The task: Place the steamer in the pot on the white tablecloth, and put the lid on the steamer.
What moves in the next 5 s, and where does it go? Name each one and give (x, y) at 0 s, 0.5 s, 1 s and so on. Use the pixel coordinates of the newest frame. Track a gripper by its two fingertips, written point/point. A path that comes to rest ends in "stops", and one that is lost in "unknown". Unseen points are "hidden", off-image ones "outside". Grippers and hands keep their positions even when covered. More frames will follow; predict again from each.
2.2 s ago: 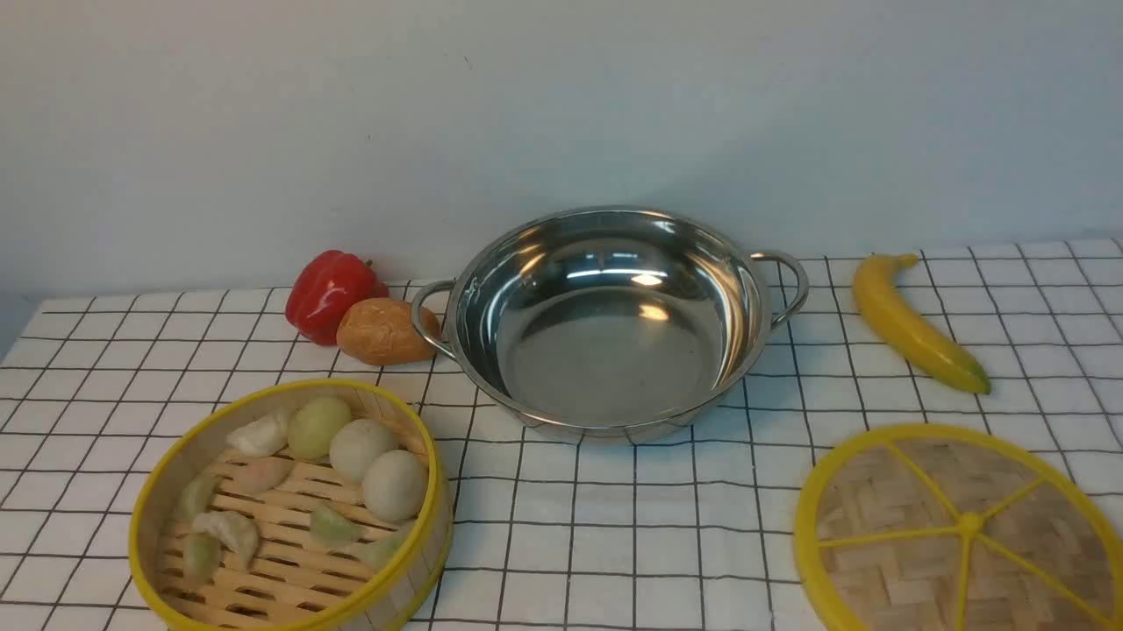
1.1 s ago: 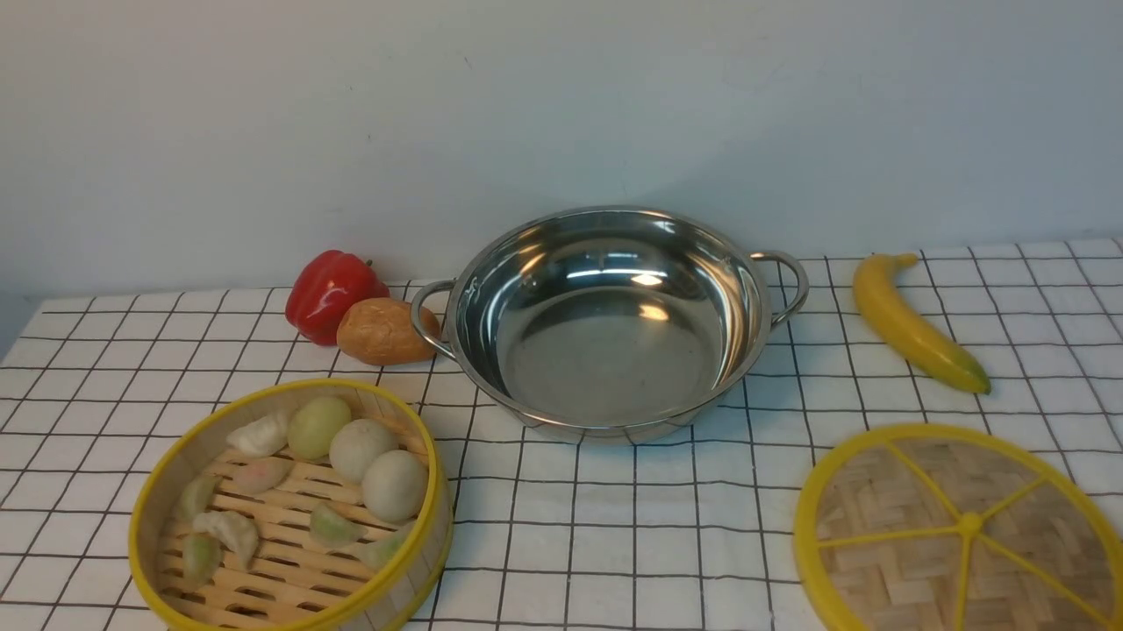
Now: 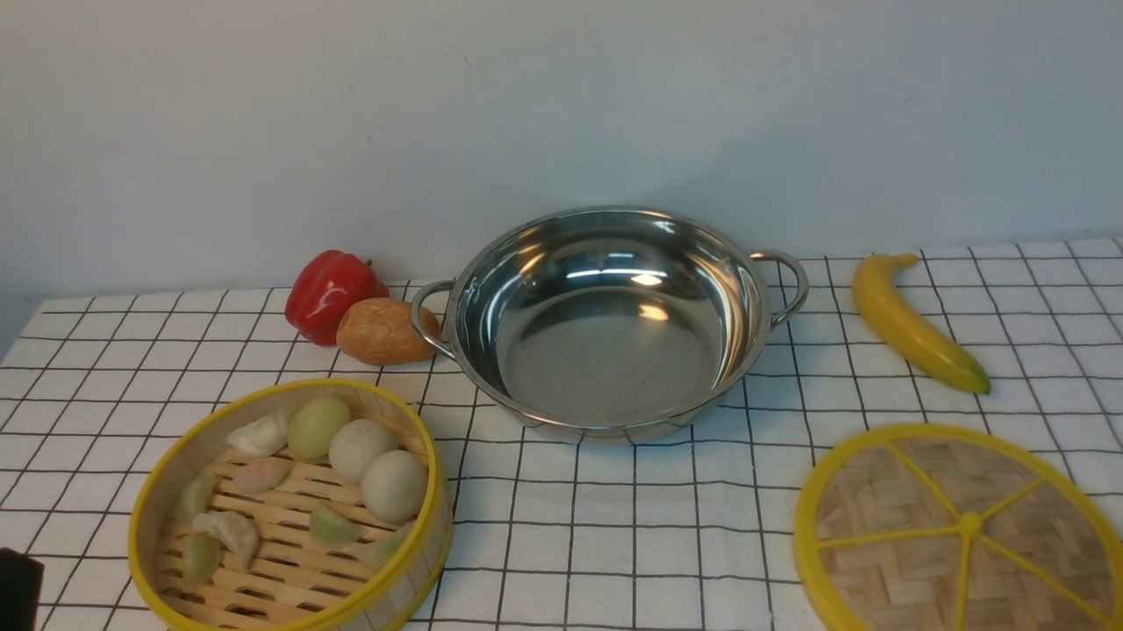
bamboo steamer with dumplings: (291, 515) (291, 515) (291, 515) (291, 515) (291, 515) (291, 515) (291, 515) (270, 517) (235, 521) (218, 441) (319, 310)
robot's left gripper: outside/(18, 564) (118, 560)/(161, 563) (152, 609)/outside (227, 586)/(236, 624) (252, 563)/outside (289, 603)/outside (299, 622)/outside outside outside (220, 533)/(220, 537) (314, 382)/(314, 386)

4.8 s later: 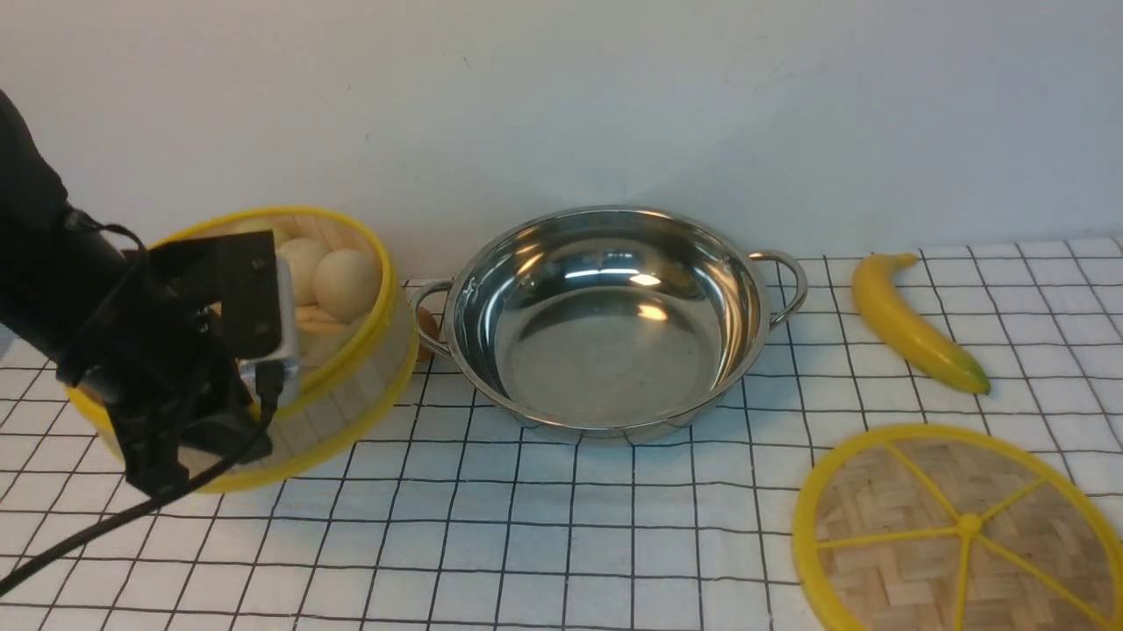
bamboo steamer with dumplings: (246, 349) (430, 252) (492, 257) (554, 261) (604, 269) (606, 293) (607, 310) (606, 318) stops
robot's left gripper: (260, 440)/(261, 445) (425, 356)/(425, 360) (538, 339)/(538, 343) (551, 352)/(550, 355) (582, 364)/(581, 368) (589, 387)/(588, 391) (590, 396)/(589, 400) (595, 395)/(593, 403) (601, 376)/(595, 407) (584, 264)/(587, 309) (499, 72)/(522, 93)

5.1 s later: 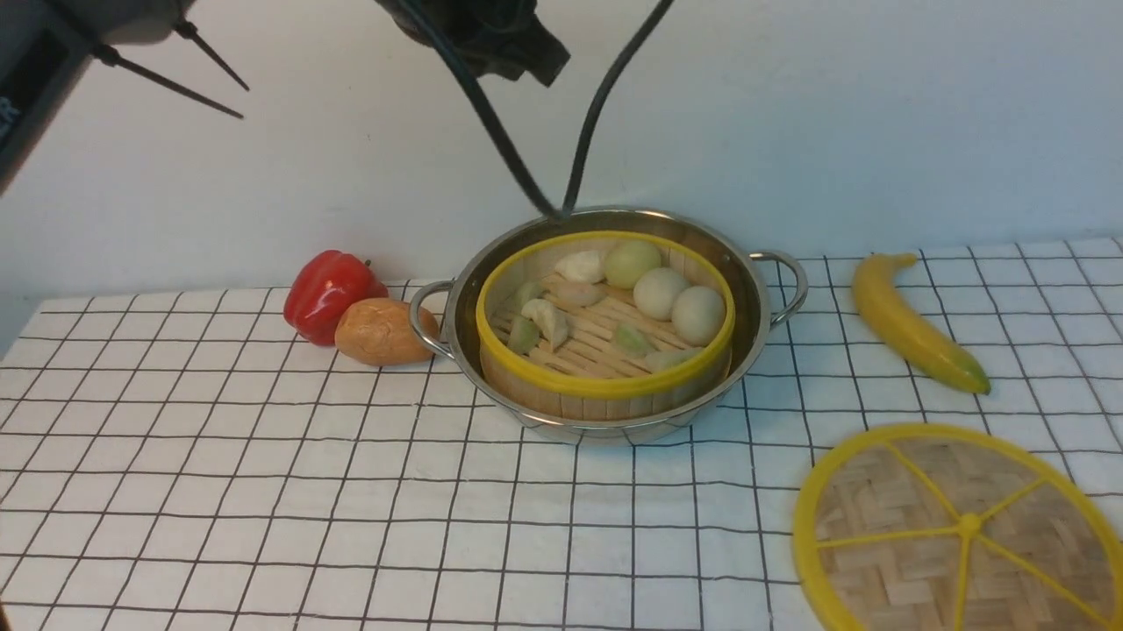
robot's left gripper: (504, 44)/(522, 56) (422, 1)/(436, 7) outside/(5, 224) outside outside outside stops
robot's right gripper: outside outside outside outside outside outside outside outside outside (1095, 490)/outside (953, 474)/(984, 453)

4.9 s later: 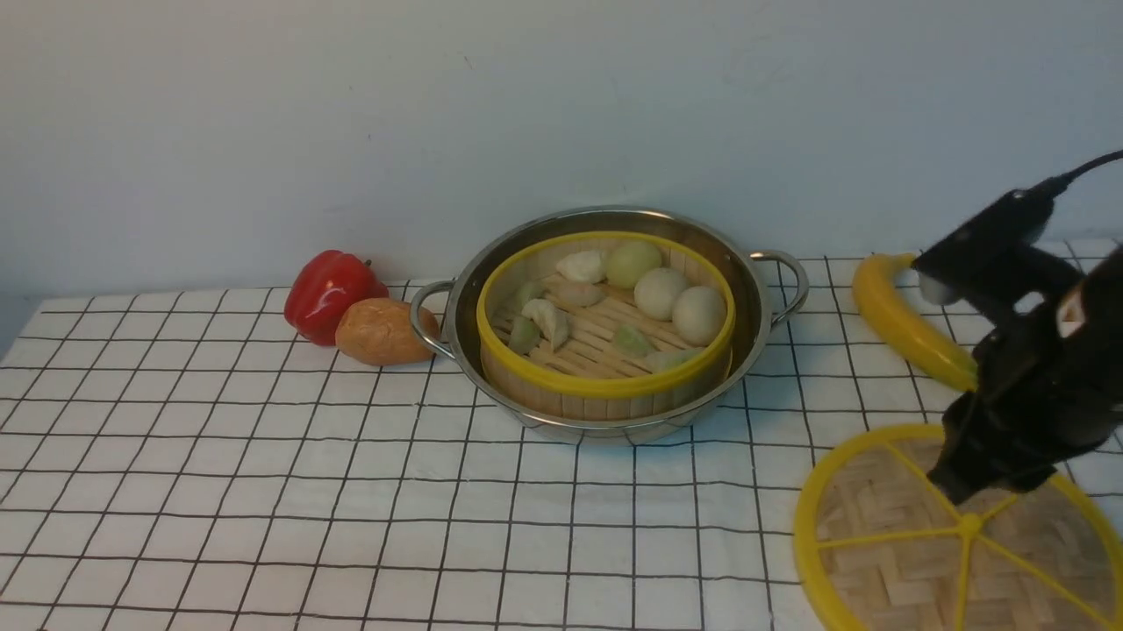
woven lid with yellow rim: (967, 543) (967, 543) (967, 543) (968, 543) (984, 518) (821, 297) (689, 249) (652, 259) (635, 268) (622, 268) (612, 269)
robot's right gripper: (958, 474)/(989, 452) (941, 506)/(974, 491) (948, 526)/(981, 511) (965, 534)/(992, 522) (987, 514)/(1009, 505) (854, 244)/(871, 231) (713, 208)/(724, 193) (651, 245)/(658, 229) (649, 239)/(654, 223) (632, 241)/(635, 223) (619, 239)/(620, 221)

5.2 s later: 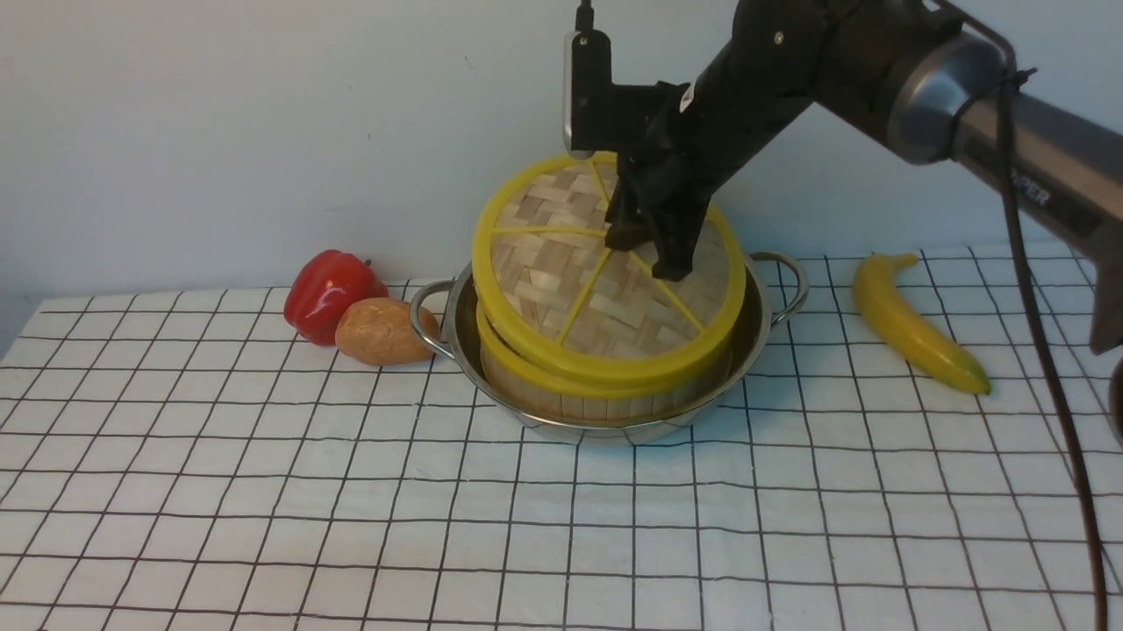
woven lid with yellow rim: (609, 270) (609, 287) (610, 288) (612, 273) (615, 255) (617, 245) (619, 247) (615, 256) (614, 265) (613, 279) (609, 277)
robot's right gripper: (615, 243)/(617, 224) (613, 261)/(613, 243) (617, 259)/(615, 240) (618, 233)/(617, 214) (622, 224)/(620, 204) (627, 218)/(626, 198) (628, 219)/(627, 199) (624, 224)/(623, 205) (622, 236)/(621, 217) (622, 253)/(621, 235) (615, 247)/(614, 229)

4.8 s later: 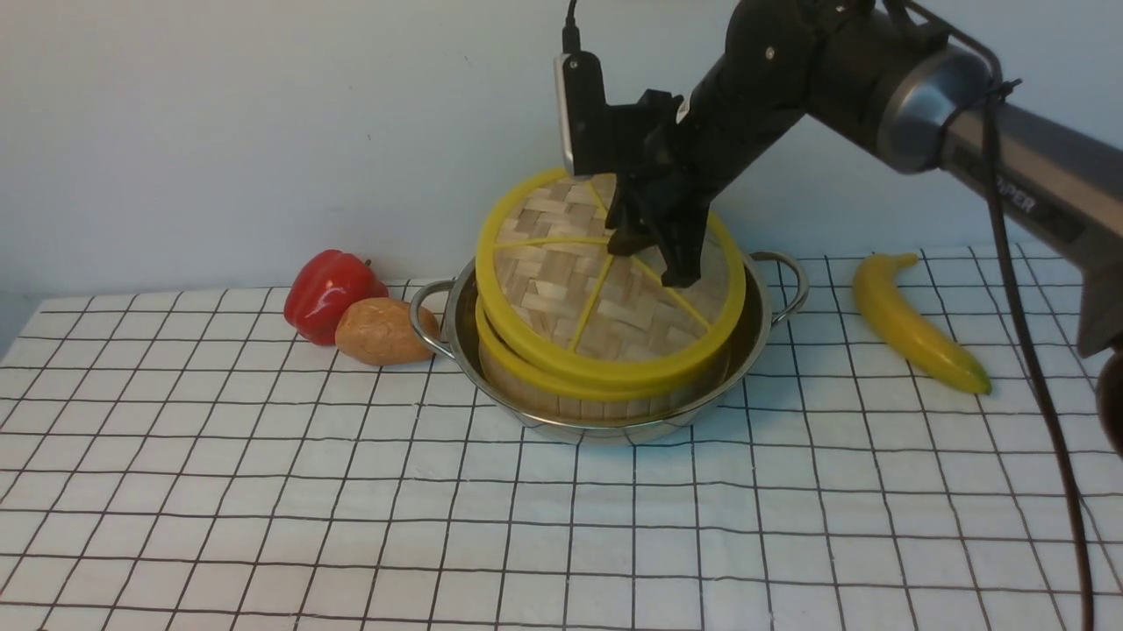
woven lid with yellow rim: (611, 277) (607, 277) (606, 282) (605, 292) (604, 301) stops
robot's right gripper: (617, 247)/(616, 229) (614, 245)/(612, 227) (611, 249)/(610, 231) (608, 253)/(607, 235) (604, 265)/(603, 247) (611, 272)/(606, 211) (689, 68)/(701, 21) outside outside outside outside

